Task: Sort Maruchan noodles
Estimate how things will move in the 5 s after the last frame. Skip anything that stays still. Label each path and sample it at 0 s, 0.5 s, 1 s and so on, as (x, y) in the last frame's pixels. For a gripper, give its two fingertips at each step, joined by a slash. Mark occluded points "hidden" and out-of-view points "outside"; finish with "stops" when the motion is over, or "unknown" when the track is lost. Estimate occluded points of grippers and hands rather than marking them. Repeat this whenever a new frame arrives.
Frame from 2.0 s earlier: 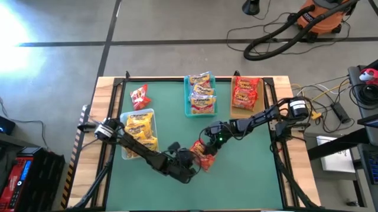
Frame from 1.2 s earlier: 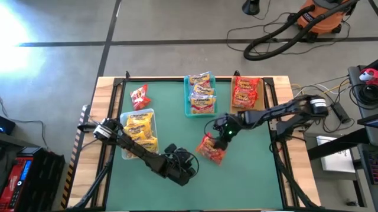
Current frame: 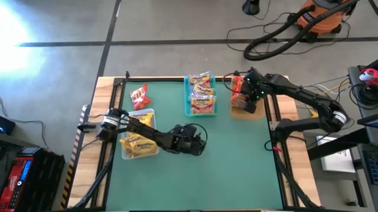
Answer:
red Maruchan noodle packet: (140, 98) (140, 98) (140, 98) (140, 98) (140, 98) (148, 99) (159, 100) (162, 101) (165, 112) (169, 123) (172, 132)
robot's left gripper: (196, 131)/(200, 133) (196, 126)/(200, 128) (192, 107)/(196, 108) (156, 86)/(160, 88) (140, 94)/(143, 95) (144, 98)/(145, 98) (161, 99)/(163, 99) (158, 100)/(159, 101) (167, 114)/(168, 114) (175, 127)/(176, 127) (176, 127)/(177, 128)
robot's right gripper: (245, 100)/(247, 96) (251, 98)/(254, 93) (233, 83)/(237, 79) (225, 83)/(229, 80) (223, 86)/(227, 84) (223, 85)/(227, 82) (224, 86)/(228, 83) (224, 87)/(228, 84) (224, 87)/(228, 84) (224, 87)/(228, 84) (224, 92)/(228, 88)

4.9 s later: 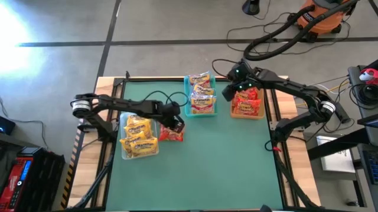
red Maruchan noodle packet: (171, 132) (173, 133) (174, 135) (176, 135) (179, 135) (182, 135) (182, 135) (182, 135) (184, 140) (189, 145) (197, 148)
robot's left gripper: (177, 127)/(178, 128) (166, 130)/(167, 131) (166, 136)/(166, 137) (176, 135)/(177, 136) (172, 139)/(172, 140) (188, 135)/(189, 136) (176, 137)/(177, 138) (187, 137)/(187, 138) (173, 135)/(174, 136) (194, 146)/(195, 147) (197, 144)/(198, 146)
robot's right gripper: (224, 90)/(228, 87) (224, 94)/(228, 90) (224, 94)/(228, 90) (224, 94)/(227, 90) (224, 94)/(227, 90) (224, 94)/(227, 90) (224, 94)/(227, 90) (224, 94)/(227, 90) (224, 94)/(228, 90) (225, 95)/(228, 91) (227, 100)/(230, 96)

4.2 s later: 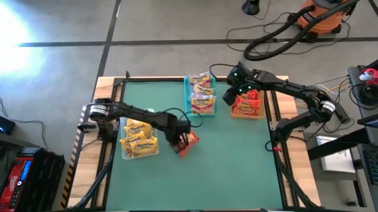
red Maruchan noodle packet: (185, 143) (192, 146) (200, 149) (204, 150) (202, 148) (201, 146) (199, 142) stops
robot's left gripper: (175, 142)/(176, 144) (197, 147)/(198, 148) (197, 148)/(197, 150) (181, 154)/(181, 155) (175, 149)/(176, 150) (182, 150)/(183, 151) (190, 148)/(190, 150) (193, 145)/(193, 146) (190, 146)/(191, 147) stops
robot's right gripper: (225, 95)/(228, 91) (227, 97)/(230, 93) (223, 110)/(225, 106) (212, 137)/(213, 131) (202, 162)/(204, 158) (211, 157)/(214, 153) (209, 144)/(212, 139) (210, 142)/(213, 138) (217, 138)/(220, 134) (218, 129)/(221, 126) (217, 137)/(222, 134)

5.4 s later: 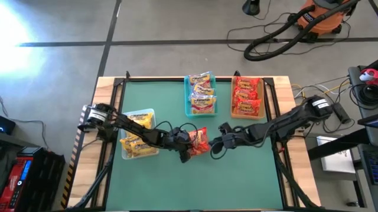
red Maruchan noodle packet: (198, 141) (197, 141) (197, 142) (196, 143) (202, 138) (217, 124) (232, 110) (242, 102) (243, 103) (245, 104) (246, 105)
robot's left gripper: (188, 147)/(189, 148) (188, 147)/(189, 148) (189, 147)/(189, 149) (189, 146)/(190, 147) (186, 146)/(187, 147) (182, 143)/(183, 145) (182, 139)/(184, 140) (182, 132)/(184, 133) (182, 129)/(184, 130) (184, 127)/(186, 128) (179, 119)/(181, 120)
robot's right gripper: (208, 143)/(214, 140) (201, 144)/(207, 141) (197, 140)/(203, 137) (195, 141)/(200, 139) (197, 143)/(199, 142) (207, 134)/(209, 131) (230, 115)/(231, 111) (243, 104)/(244, 100) (249, 110)/(250, 106) (251, 107)/(252, 103) (249, 105)/(252, 98)

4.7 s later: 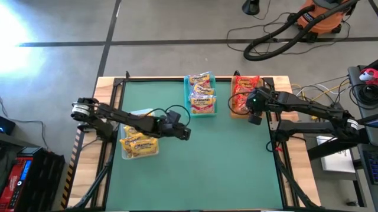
robot's left gripper: (183, 124)/(185, 125) (172, 117)/(173, 118) (149, 107)/(150, 108) (145, 113)/(146, 114) stops
robot's right gripper: (250, 108)/(252, 103) (247, 102)/(251, 95) (237, 94)/(241, 88) (238, 88)/(243, 83) (232, 85)/(237, 81) (233, 89)/(236, 87) (233, 96)/(237, 95) (234, 100)/(237, 98) (234, 101)/(237, 99) (236, 99)/(238, 97) (248, 92)/(249, 89)

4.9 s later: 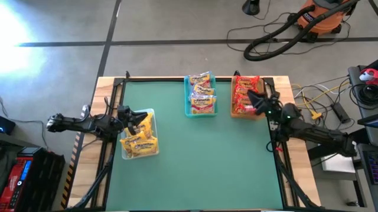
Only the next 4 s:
robot's right gripper: (246, 92)/(247, 90) (254, 90)/(254, 88) stops

